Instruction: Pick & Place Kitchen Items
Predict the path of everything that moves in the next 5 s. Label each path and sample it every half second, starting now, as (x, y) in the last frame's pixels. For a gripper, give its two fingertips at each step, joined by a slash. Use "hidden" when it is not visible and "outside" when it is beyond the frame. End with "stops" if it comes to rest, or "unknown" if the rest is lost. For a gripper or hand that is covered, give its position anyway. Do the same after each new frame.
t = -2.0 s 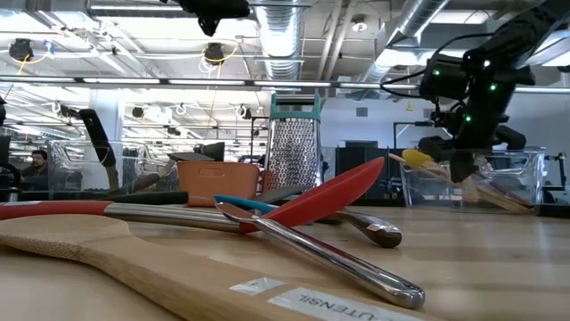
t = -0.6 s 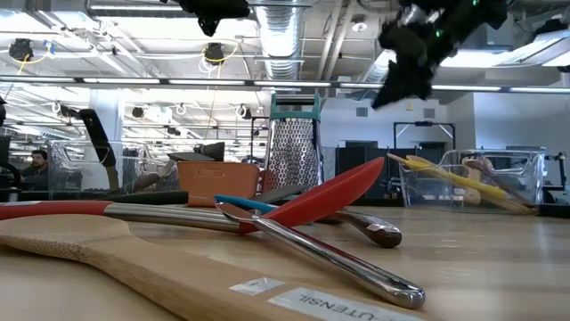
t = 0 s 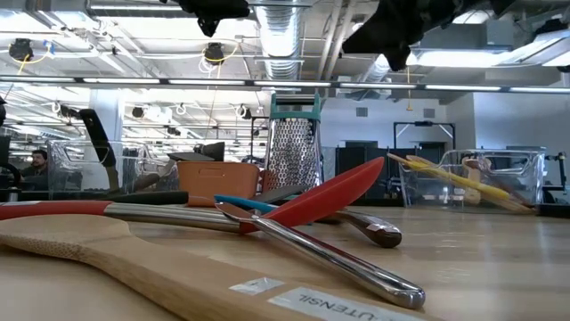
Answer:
robot's left gripper: (248, 11)/(247, 7) (239, 1)/outside outside (198, 17)/(193, 11) (185, 56)/(179, 51) (217, 24)/(213, 19) (219, 21)/(215, 16) outside outside (213, 12)/(211, 10) (256, 70)/(256, 70)
robot's right gripper: (343, 49)/(343, 50) (326, 59)/(326, 60) (297, 74)/(297, 75) (292, 57)/(292, 57) (295, 64)/(295, 64) (290, 52)/(290, 52) (292, 64)/(292, 64) (269, 103)/(269, 103) (285, 117)/(285, 117) (298, 60)/(298, 60) (344, 49)/(344, 49)

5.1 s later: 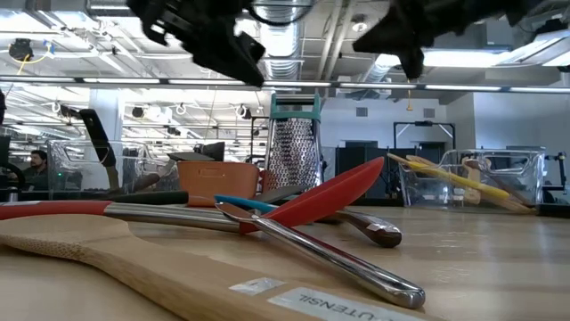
robot's left gripper: (260, 83)/(260, 83) (274, 131)/(274, 131) (262, 172)/(261, 172) (263, 174)/(252, 176) (261, 191)/(248, 195) (257, 199)/(246, 203) (269, 194)/(259, 197) (308, 125)/(307, 125) (332, 132)/(332, 132) (262, 168)/(262, 168) (260, 182)/(257, 183)
robot's right gripper: (352, 47)/(352, 47) (373, 32)/(373, 32) (372, 44)/(372, 44) (372, 47)/(372, 47) (371, 43)/(371, 43) (371, 43)/(371, 43) (371, 43)/(371, 43) (372, 45)/(372, 45) (374, 46)/(374, 46) stops

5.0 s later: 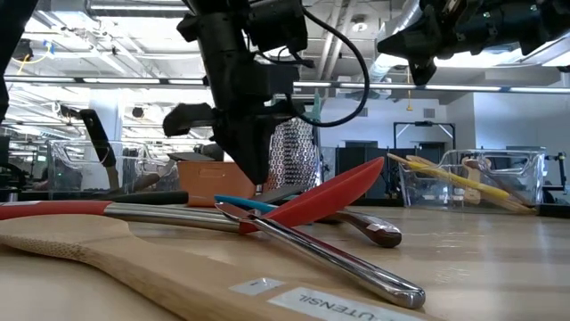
blue silicone spoon: (260, 209) (260, 209) (260, 209) (255, 204) (255, 186) (261, 135) (254, 121) (248, 123) (247, 114) (246, 109) (243, 106)
robot's left gripper: (260, 182)/(257, 183) (268, 181)/(253, 184) (262, 216)/(248, 219) (255, 214)/(254, 214) (253, 194)/(253, 194) (261, 141)/(261, 141) (259, 128)/(259, 128) (257, 132)/(257, 132) (259, 116)/(259, 115) (261, 114)/(261, 114) (262, 112)/(262, 111)
robot's right gripper: (377, 47)/(377, 47) (377, 47)/(377, 47) (377, 47)/(377, 47) (377, 48)/(377, 48) (377, 48)/(377, 48) (377, 48)/(377, 48) (375, 41)/(375, 41) (339, 61)/(339, 61) (306, 88)/(306, 88) (287, 98)/(290, 90) (280, 105)/(286, 91)

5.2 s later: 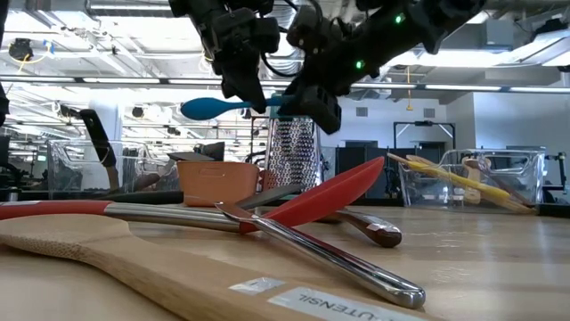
blue silicone spoon: (242, 105) (245, 99) (248, 92) (263, 94) (286, 101) (308, 109) (364, 115) (419, 122) (453, 132) (453, 148) (454, 164)
robot's left gripper: (262, 109)/(262, 108) (263, 105)/(263, 104) (267, 102)/(267, 102) (281, 102)/(281, 95) (283, 98)/(282, 86) (259, 52)/(257, 39) (244, 10)/outside stops
robot's right gripper: (279, 113)/(284, 98) (281, 112)/(283, 104) (283, 112)/(284, 109) (281, 107)/(282, 104) (288, 121)/(289, 119) (334, 125)/(335, 123) (394, 123)/(395, 122) (453, 138)/(456, 138) (467, 145)/(469, 145) (472, 161)/(475, 160) (464, 167)/(475, 164)

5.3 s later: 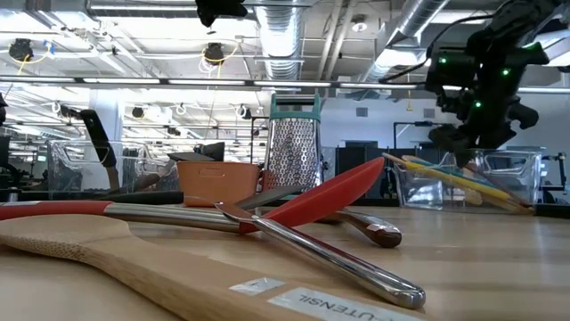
robot's left gripper: (246, 12)/(244, 1) (246, 12)/(244, 1) (245, 12)/(244, 1) (248, 9)/outside (253, 3)/outside (252, 3)/outside (252, 3)/outside outside (254, 5)/outside (227, 49)/(227, 49) (214, 95)/(214, 95)
robot's right gripper: (459, 166)/(476, 161) (450, 135)/(451, 135) (429, 99)/(430, 99) (404, 74)/(404, 74) (401, 66)/(401, 67) (390, 53)/(390, 53) (389, 51)/(389, 51) (392, 57)/(392, 57) (394, 66)/(394, 66) stops

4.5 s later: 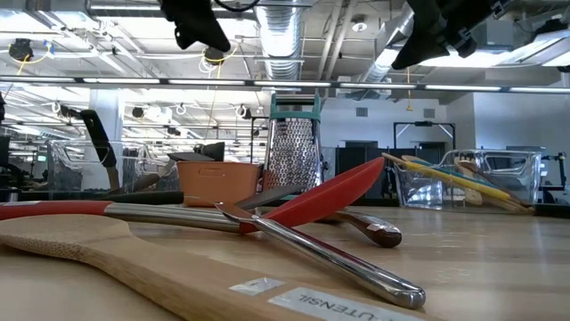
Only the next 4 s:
black-handled metal spatula: (198, 197) (198, 197) (198, 197) (198, 197) (198, 197) (196, 197) (195, 197) (200, 173) (209, 83)
robot's left gripper: (227, 49)/(227, 49) (214, 95)/(214, 95) (201, 132)/(201, 131) (164, 175)/(160, 178) (169, 195)/(167, 203) (170, 214)/(171, 216) (174, 212)/(175, 213) (170, 210)/(169, 209) (214, 71)/(213, 64)

